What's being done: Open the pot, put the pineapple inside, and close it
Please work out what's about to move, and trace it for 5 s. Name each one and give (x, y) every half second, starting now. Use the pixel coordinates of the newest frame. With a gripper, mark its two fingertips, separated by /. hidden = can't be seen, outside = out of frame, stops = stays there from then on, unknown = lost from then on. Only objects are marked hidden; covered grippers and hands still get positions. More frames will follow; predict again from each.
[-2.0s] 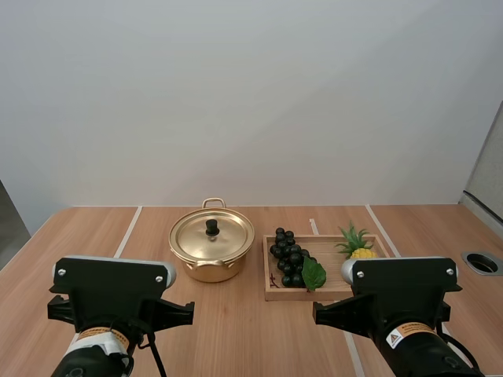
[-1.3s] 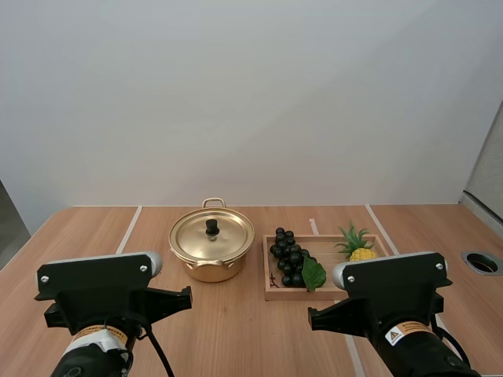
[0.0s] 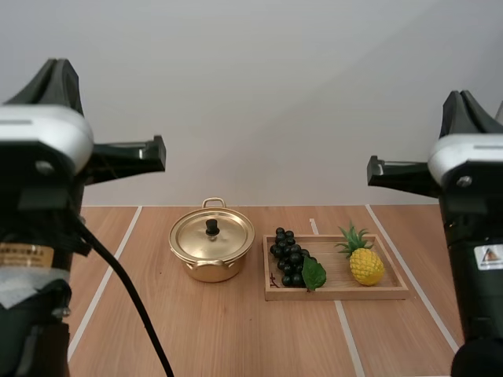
robot's left gripper: (61, 73)/(61, 73) outside (126, 96)/(126, 96) (181, 164)/(181, 164) (191, 190)/(191, 190) (192, 201)/(216, 210) (193, 217)/(220, 228) (207, 214)/(233, 229) (204, 217)/(229, 233) (204, 221)/(229, 236) (206, 224)/(230, 238)
robot's right gripper: (456, 101)/(456, 101) (430, 24)/(430, 24) (394, 125)/(395, 125) (384, 181)/(384, 181) (386, 196)/(386, 196) (386, 197)/(386, 197) (372, 199)/(400, 192) stops

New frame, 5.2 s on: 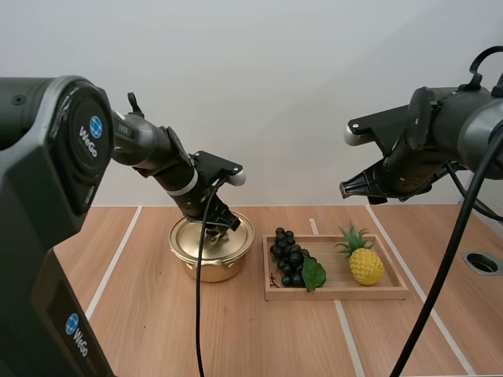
gold pot lid with black knob: (211, 234) (212, 213) (209, 152) (203, 95) (200, 69) (200, 51) (188, 9) hidden hidden hidden hidden
yellow toy pineapple: (362, 258) (362, 258) (362, 258) (362, 258) (362, 258) (365, 259) (365, 259) (368, 229) (320, 197) (260, 166) (222, 218)
robot's left gripper: (213, 227)/(226, 234) (217, 219)/(226, 224) (213, 135)/(223, 142) (203, 62)/(217, 72) (202, 48)/(217, 60) (201, 30)/(216, 42) outside outside outside outside outside
robot's right gripper: (370, 197)/(398, 191) (365, 212)/(398, 204) (354, 221)/(394, 214) (347, 254)/(384, 248) (346, 265)/(382, 259) (351, 266)/(386, 261) (352, 266)/(384, 262) (352, 252)/(384, 248) (333, 127)/(368, 121) (246, 178)/(272, 162) (213, 231)/(235, 212)

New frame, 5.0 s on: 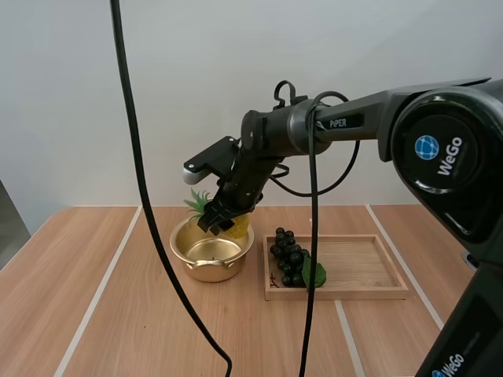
yellow toy pineapple: (222, 218) (219, 235) (220, 244) stops
robot's right gripper: (213, 231)/(235, 212) (209, 248)/(230, 229) (208, 258)/(229, 240) (209, 261)/(229, 242) (212, 261)/(231, 241) (212, 261)/(233, 239) (209, 239)/(231, 217) (213, 198)/(238, 175) (297, 121)/(334, 104) (382, 84)/(431, 76) (401, 118)/(401, 118)

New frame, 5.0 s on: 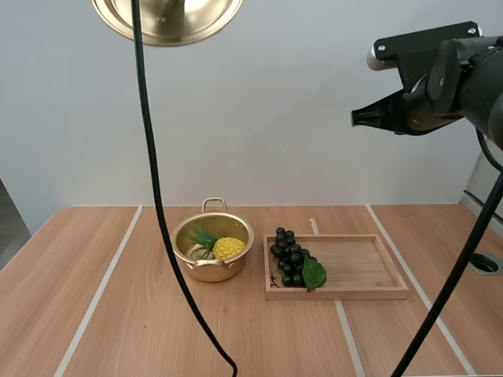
gold pot lid with black knob: (167, 0) (186, 127) (189, 194) (196, 208) (202, 221) (208, 229) (213, 230) (211, 231) stops
robot's left gripper: outside (188, 107)/(201, 112) (191, 179)/(203, 183) (196, 201)/(206, 204) (204, 210)/(214, 213) (211, 218)/(220, 221) (213, 220)/(223, 224) (214, 219)/(223, 223) (213, 219)/(225, 224) (207, 214)/(231, 223) (196, 119)/(226, 135)
robot's right gripper: (401, 118)/(401, 118) (388, 166)/(388, 166) (385, 178)/(385, 178) stops

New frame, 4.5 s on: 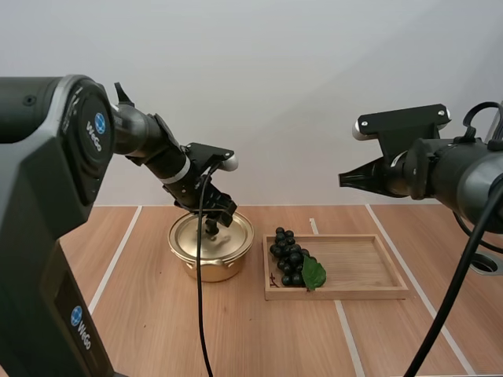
robot's left gripper: (207, 214)/(231, 223) (196, 119)/(226, 135) outside outside (69, 27)/(69, 27) (104, 146)/(104, 146) (136, 214)/(136, 214) (147, 232)/(147, 232) (153, 270)/(153, 270) stops
robot's right gripper: (384, 176)/(385, 176) (384, 177)/(384, 177) (391, 149)/(391, 149) (445, 59)/(445, 59) (410, 80)/(410, 80) (378, 165)/(378, 165) (362, 231)/(362, 231) (360, 255)/(360, 255) (360, 272)/(361, 272) (360, 287)/(361, 287) (360, 288)/(361, 288)

